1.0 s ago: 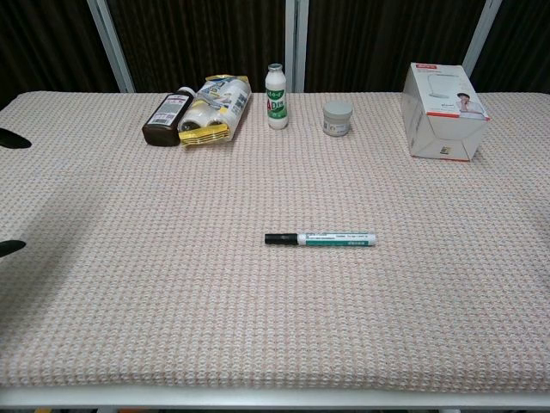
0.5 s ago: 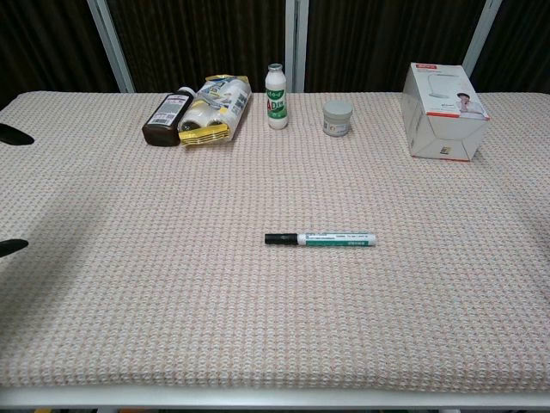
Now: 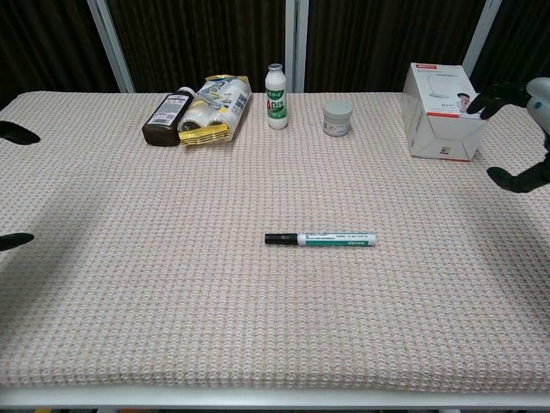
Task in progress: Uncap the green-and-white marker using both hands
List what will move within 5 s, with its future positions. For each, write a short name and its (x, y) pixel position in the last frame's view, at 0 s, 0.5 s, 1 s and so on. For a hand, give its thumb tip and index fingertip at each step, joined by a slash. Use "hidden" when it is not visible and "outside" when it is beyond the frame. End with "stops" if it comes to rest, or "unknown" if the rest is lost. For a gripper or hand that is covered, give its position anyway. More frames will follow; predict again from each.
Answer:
green-and-white marker body: (334, 239) (334, 239) (334, 239) (334, 239) (334, 239) (333, 241) (335, 234) (350, 200) (371, 137) (337, 110) (299, 104)
black marker cap: (281, 239) (281, 239) (281, 239) (281, 239) (280, 237) (280, 244) (281, 237) (297, 201) (316, 139) (282, 117) (243, 103)
left robot hand: (33, 237)/(39, 139) (41, 240)/(48, 149) (42, 243)/(49, 154) (39, 246)/(46, 157) (35, 252)/(43, 163) (34, 257)/(43, 168) (34, 260)/(44, 172) (45, 242)/(53, 155) (87, 193)/(92, 109) (143, 156)/(145, 74) (179, 139)/(173, 68)
right robot hand: (489, 171)/(468, 111) (392, 214)/(376, 189) (372, 234)/(357, 214) (358, 244)/(347, 227) (354, 246)/(343, 230) (353, 246)/(342, 232) (354, 240)/(343, 225) (369, 207)/(360, 191) (389, 144)/(379, 128) (355, 117)/(343, 102) (317, 112)/(308, 95)

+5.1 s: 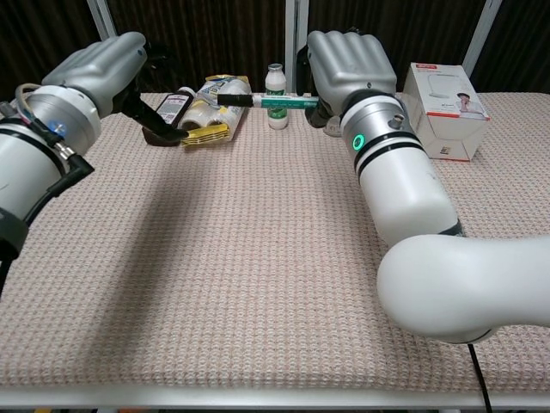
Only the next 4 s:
green-and-white marker body: (291, 102) (280, 95) (272, 103) (268, 105) (278, 103) (316, 121) (349, 163) (348, 187) (348, 192)
black marker cap: (235, 100) (224, 94) (216, 102) (212, 102) (205, 104) (188, 125) (182, 170) (189, 200) (191, 206)
left robot hand: (187, 135)/(179, 67) (210, 114)/(200, 85) (211, 111)/(204, 89) (207, 111)/(200, 93) (200, 113)/(194, 96) (184, 135)/(177, 121) (176, 173)/(170, 156) (175, 187)/(172, 162) (131, 200)/(128, 135)
right robot hand: (309, 111)/(301, 94) (299, 103)/(289, 86) (291, 111)/(280, 94) (288, 114)/(278, 97) (299, 112)/(290, 94) (340, 130)/(332, 113) (375, 173)/(366, 151) (373, 197)/(362, 163) (448, 212)/(430, 124)

